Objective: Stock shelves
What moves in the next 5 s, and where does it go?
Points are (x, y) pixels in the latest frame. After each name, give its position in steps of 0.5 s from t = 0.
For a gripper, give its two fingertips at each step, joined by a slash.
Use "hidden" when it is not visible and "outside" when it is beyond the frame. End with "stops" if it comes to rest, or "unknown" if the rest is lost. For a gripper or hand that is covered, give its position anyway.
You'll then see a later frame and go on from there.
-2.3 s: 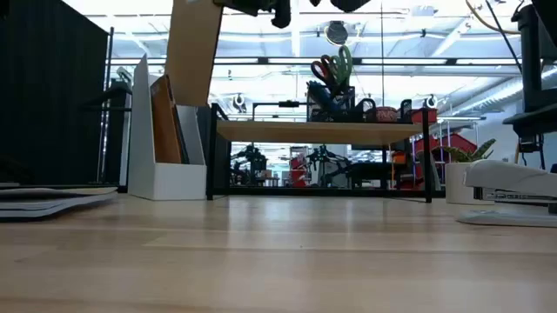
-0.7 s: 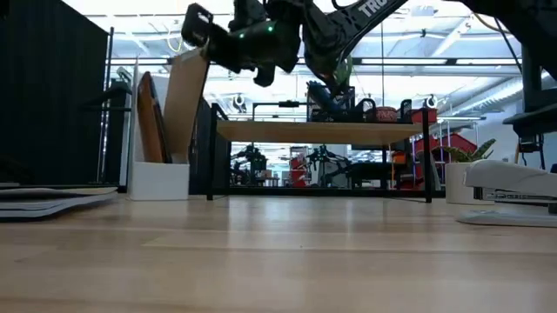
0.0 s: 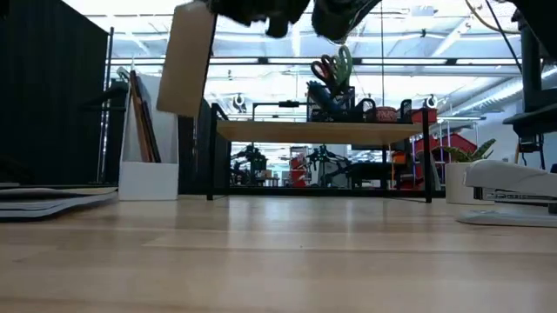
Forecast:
brown clipboard: (186, 61) (186, 21) (177, 3) (172, 22) (189, 45) (186, 53) (183, 88) (178, 102) (173, 106) (168, 63) (164, 52)
white magazine holder: (149, 137) (149, 137) (149, 137) (149, 137) (153, 137) (161, 138) (158, 138) (154, 137) (152, 137) stops
Yellowstone magazine: (149, 136) (149, 136) (149, 136) (149, 136) (153, 136) (162, 137) (159, 137) (155, 136) (152, 136) (151, 136) (147, 135)
orange-brown book: (142, 134) (142, 134) (142, 134) (142, 134) (146, 134) (153, 135) (151, 134) (147, 134) (145, 134) stops
right gripper: (202, 10)/(207, 11) outside outside outside (209, 2)/(214, 3) (205, 9)/(211, 10) (195, 41)/(201, 42) (188, 52)/(193, 53) (181, 56)/(186, 56) (173, 10)/(178, 10) (173, 3)/(179, 3)

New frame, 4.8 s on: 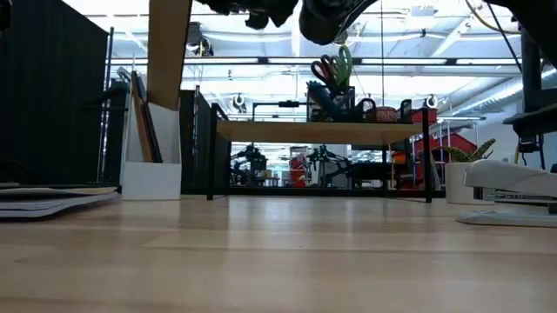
brown clipboard: (170, 46) (155, 62) (133, 53) (126, 32) (154, 43) (152, 81) (142, 93) (131, 90) (118, 77) (105, 64) (106, 54)
white magazine holder: (151, 137) (142, 137) (126, 137) (111, 136) stops
Yellowstone magazine: (151, 136) (142, 135) (120, 134) (96, 132) stops
orange-brown book: (144, 134) (136, 134) (113, 133) (86, 132) stops
right gripper: (184, 0)/(189, 0) (158, 7)/(164, 7) outside outside outside (148, 4)/(153, 5) (138, 9)/(142, 10) (140, 15)/(144, 17) (149, 24)/(154, 26) (158, 32)/(163, 35) (149, 40)/(154, 42)

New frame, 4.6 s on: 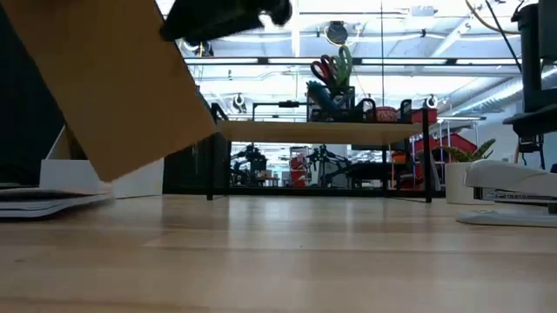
brown clipboard: (103, 61) (106, 52) (110, 44) (119, 37) (132, 33) (134, 39) (145, 19) (170, 3) (199, 1) (211, 0) (211, 0)
white magazine holder: (111, 136) (111, 136) (111, 136) (111, 136) (111, 136) (111, 136) (111, 136) (111, 136) (111, 136) (116, 136) (124, 136)
Yellowstone magazine: (96, 132) (96, 132) (96, 132) (96, 132) (96, 132) (96, 132) (96, 132) (96, 132) (96, 132) (104, 132) (117, 133)
orange-brown book: (86, 132) (86, 132) (86, 132) (86, 132) (86, 132) (86, 132) (86, 132) (86, 132) (86, 132) (94, 132) (108, 133)
right gripper: (160, 34)/(165, 37) (146, 41)/(152, 44) (133, 48)/(138, 51) (129, 48)/(134, 50) (137, 41)/(142, 43) (134, 52)/(139, 53) (144, 34)/(149, 35) outside outside outside outside
left gripper: outside outside outside outside outside outside outside outside (102, 78)/(107, 76) (112, 87)/(118, 85) (130, 102)/(135, 100)

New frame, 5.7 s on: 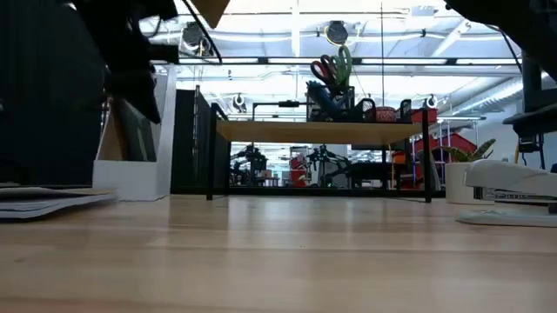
brown clipboard: (211, 0) (205, 0) (174, 0) (163, 24) (158, 54) (155, 76) (151, 90) (145, 103) (140, 117) (135, 128) (134, 130)
Yellowstone magazine: (136, 133) (136, 133) (136, 133) (135, 133) (135, 133) (131, 133) (125, 133) stops
right gripper: outside outside outside outside (154, 64)/(159, 65) (150, 86)/(155, 87) (144, 100)/(149, 101) (139, 109)/(144, 110) (134, 117)/(140, 117) (130, 127)/(137, 127) (130, 143)/(140, 143)
left gripper: (155, 123)/(160, 121) (141, 36)/(146, 33) outside outside outside outside outside outside outside outside outside

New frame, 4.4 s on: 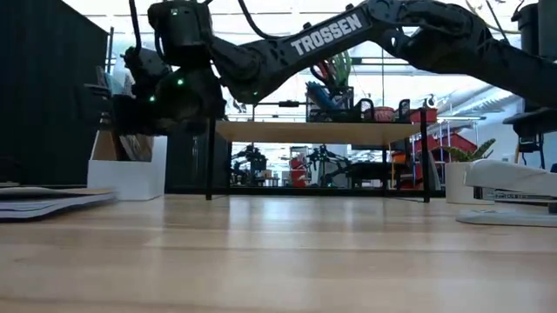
dark magazine with orange back: (26, 203) (26, 203) (26, 203) (26, 203) (26, 203) (26, 203) (26, 203) (26, 203) (38, 209) (57, 217) (63, 217)
right gripper: (131, 123)/(137, 123) (130, 139)/(140, 139) (124, 143)/(147, 142) (118, 126)/(141, 130) (116, 113)/(135, 122) (126, 143)/(143, 146) (166, 176)/(178, 177) (191, 212)/(199, 213) (194, 218)/(204, 218) (209, 181)/(218, 182) (209, 153)/(217, 154)

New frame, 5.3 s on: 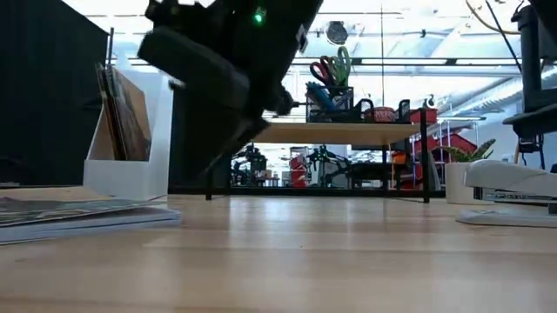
dark magazine with orange back: (63, 217) (63, 217) (68, 217) (81, 216) (100, 215) (112, 214) (113, 213) (91, 179) (81, 153) (88, 140) (112, 106)
right gripper: (175, 184)/(184, 185) (208, 216)/(215, 218) (203, 213)/(211, 215) (178, 204)/(194, 205) (139, 192)/(169, 192) (133, 189)/(167, 189) (175, 200)/(199, 203) (169, 200)/(195, 203) (179, 168)/(207, 173) (213, 89)/(241, 97) (158, 69)/(211, 79)
left gripper: outside outside outside outside outside (34, 196)/(18, 218) (46, 188)/(25, 218) (63, 183)/(52, 212) (68, 179)/(62, 202) (54, 174)/(47, 187) (74, 136)/(68, 143)

